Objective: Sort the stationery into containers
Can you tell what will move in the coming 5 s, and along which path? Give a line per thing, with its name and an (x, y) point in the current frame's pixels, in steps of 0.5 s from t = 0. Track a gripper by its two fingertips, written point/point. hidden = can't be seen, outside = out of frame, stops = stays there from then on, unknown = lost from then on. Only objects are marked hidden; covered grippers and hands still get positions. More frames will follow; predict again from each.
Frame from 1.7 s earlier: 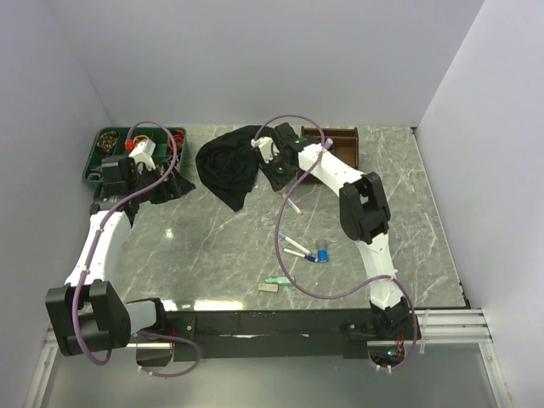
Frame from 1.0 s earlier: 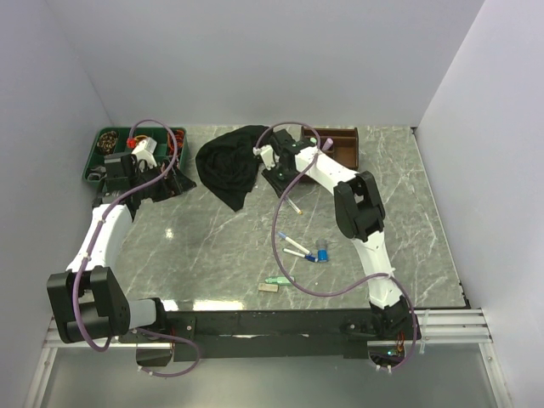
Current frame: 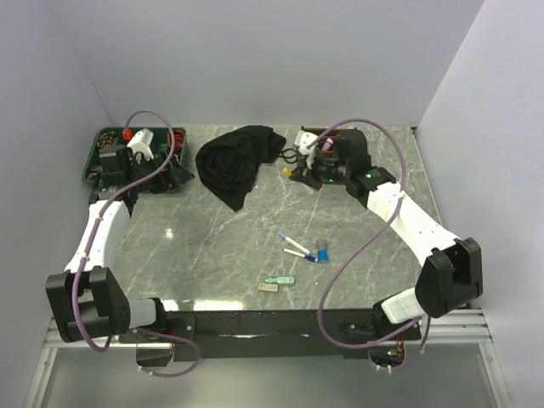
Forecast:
white marker with yellow cap: (300, 180) (313, 167) (320, 159) (319, 160) (317, 174) (321, 197) (335, 223) (344, 239) stops
robot's left gripper: (176, 180)/(193, 175) (178, 187)/(195, 185) (170, 192)/(191, 194) (166, 197)/(188, 199) (167, 196)/(188, 198) (169, 200)/(190, 202) (168, 201)/(189, 202) (169, 201)/(190, 202) stops
robot's right gripper: (291, 175)/(291, 175) (308, 156)/(308, 156) (311, 153)/(311, 153) (309, 156)/(309, 155) (311, 159)/(313, 153) (313, 163)/(315, 156) (308, 167)/(308, 167) (306, 173)/(306, 173) (304, 172)/(304, 172) (304, 160)/(304, 160) (306, 165)/(306, 165)

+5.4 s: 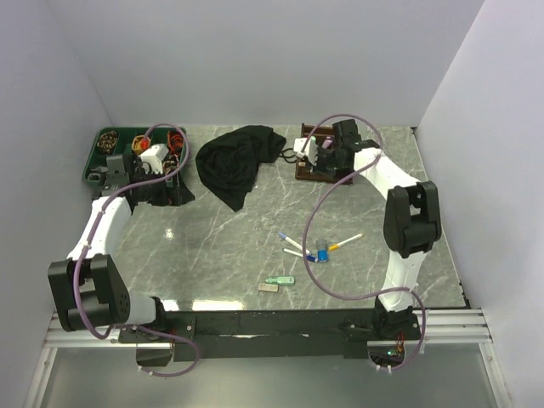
white marker with yellow cap: (345, 241) (345, 241) (345, 241) (346, 242) (341, 225) (324, 178) (312, 161) (312, 156) (315, 159) (315, 161) (316, 164)
robot's left gripper: (173, 196)/(194, 197) (185, 192)/(205, 196) (188, 196)/(208, 201) (185, 198)/(205, 201) (186, 196)/(206, 198) (188, 183)/(207, 185) (192, 186)/(211, 189) (203, 189)/(221, 195) stops
robot's right gripper: (311, 173)/(311, 173) (330, 210)/(330, 202) (341, 248)/(339, 241) (338, 249)/(335, 243) (337, 245)/(337, 245) (317, 174)/(317, 174) (302, 154)/(302, 154) (303, 151)/(303, 151) (307, 155)/(307, 155) (308, 157)/(308, 157) (311, 164)/(313, 160)

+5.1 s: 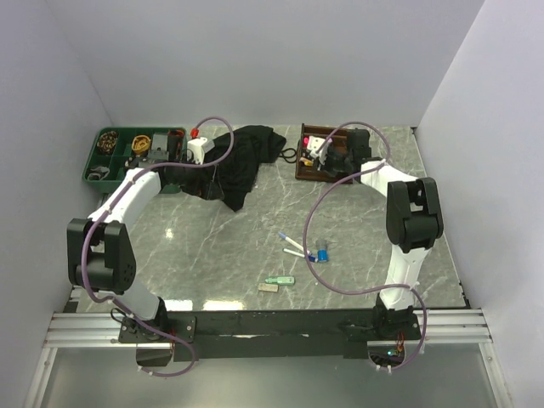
white marker with light blue cap: (294, 243) (294, 243) (294, 243) (294, 243) (294, 243) (294, 243) (294, 243) (294, 243) (294, 243) (294, 243) (302, 209)
robot's left gripper: (205, 189)/(224, 196) (205, 187)/(224, 195) (205, 187)/(224, 195) (202, 188)/(221, 195) (201, 188)/(221, 194) (199, 186)/(219, 193) (214, 199)/(231, 212) (213, 198)/(231, 210) (190, 192)/(211, 201) (185, 194)/(207, 202) (185, 191)/(206, 197)
robot's right gripper: (312, 166)/(314, 162) (315, 156)/(317, 153) (315, 166)/(315, 166) (307, 165)/(307, 165) (306, 161)/(306, 161) (314, 188)/(316, 178) (303, 236)/(307, 227) (292, 236)/(301, 226) (283, 236)/(292, 226) (284, 242)/(288, 235) (286, 214)/(286, 214)

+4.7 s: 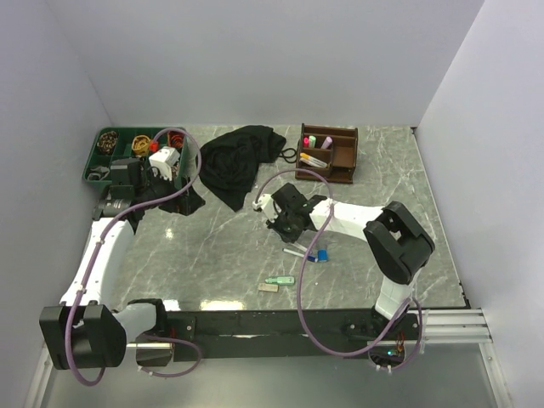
white marker with light blue cap: (294, 243) (306, 192) (309, 166) (312, 153) (313, 156) (313, 159) stops
robot's left gripper: (183, 194)/(204, 201) (188, 184)/(208, 189) (195, 179)/(214, 184) (206, 181)/(224, 187) (210, 181)/(228, 188) (214, 183)/(232, 191) (214, 183)/(232, 191) (216, 181)/(234, 189) (255, 201)/(265, 221) (297, 245)/(299, 271) (310, 240)/(313, 260)
robot's right gripper: (285, 238)/(286, 238) (305, 170)/(305, 170) (302, 157)/(302, 157) (306, 144)/(306, 144) (309, 150)/(309, 150) (310, 153)/(310, 153) (313, 158)/(314, 155) (318, 156)/(322, 148) (329, 165)/(336, 155) (365, 188)/(376, 183) (384, 194)/(395, 193)

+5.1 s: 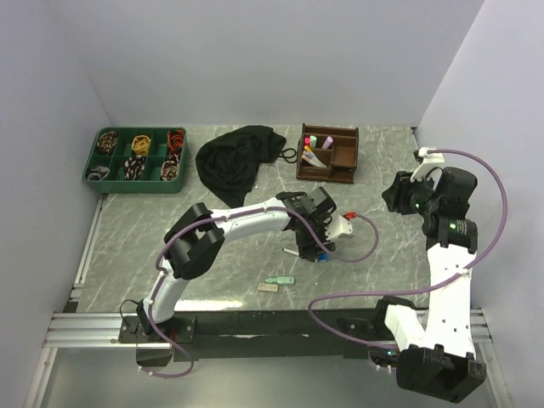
white marker with dark blue cap: (301, 255) (301, 255) (292, 213) (281, 156) (298, 118) (300, 124) (302, 129) (302, 129) (302, 134) (309, 155) (314, 153)
blue and grey glue stick: (322, 251) (322, 251) (320, 251) (316, 251) (306, 252) (297, 255) (288, 258) (279, 263) (275, 265) stops
robot's left gripper: (310, 240)/(313, 259) (310, 245)/(312, 262) (312, 256)/(313, 259) (298, 151)/(300, 153) (303, 100)/(305, 101) (306, 112)/(307, 113) (307, 112)/(308, 112) (308, 112)/(310, 112) (285, 103)/(300, 107) (240, 95)/(259, 101) (238, 112)/(258, 118)
robot's right gripper: (384, 193)/(395, 192) (384, 191)/(395, 190) (384, 190)/(394, 189) (362, 181)/(363, 181) (321, 155)/(328, 152) (314, 133)/(320, 130) (306, 125)/(313, 122) (298, 128)/(301, 127) (299, 130)/(299, 130) (306, 154)/(306, 154) (311, 154)/(311, 154)

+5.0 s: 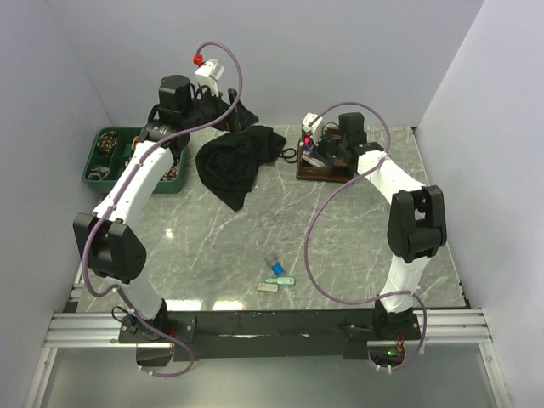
blue and grey glue stick: (275, 265) (275, 265) (275, 265) (275, 265) (275, 265) (275, 265) (275, 265) (275, 265) (274, 265) (274, 263) (272, 241)
robot's left gripper: (238, 112)/(258, 118) (252, 127)/(274, 137) (252, 126)/(274, 137) (250, 127)/(272, 137) (235, 192)/(254, 207) (259, 227)/(259, 255) (273, 243)/(264, 264) (276, 247)/(267, 262) (277, 255)/(269, 267) (274, 256)/(269, 264) (268, 245)/(265, 253)
robot's right gripper: (311, 154)/(311, 154) (316, 154)/(316, 154) (315, 157)/(318, 153) (320, 158)/(324, 152) (323, 180)/(329, 172) (330, 225)/(337, 217) (334, 236)/(340, 228) (331, 235)/(337, 227) (330, 234)/(337, 226) (330, 231)/(337, 223) (325, 223)/(332, 215)

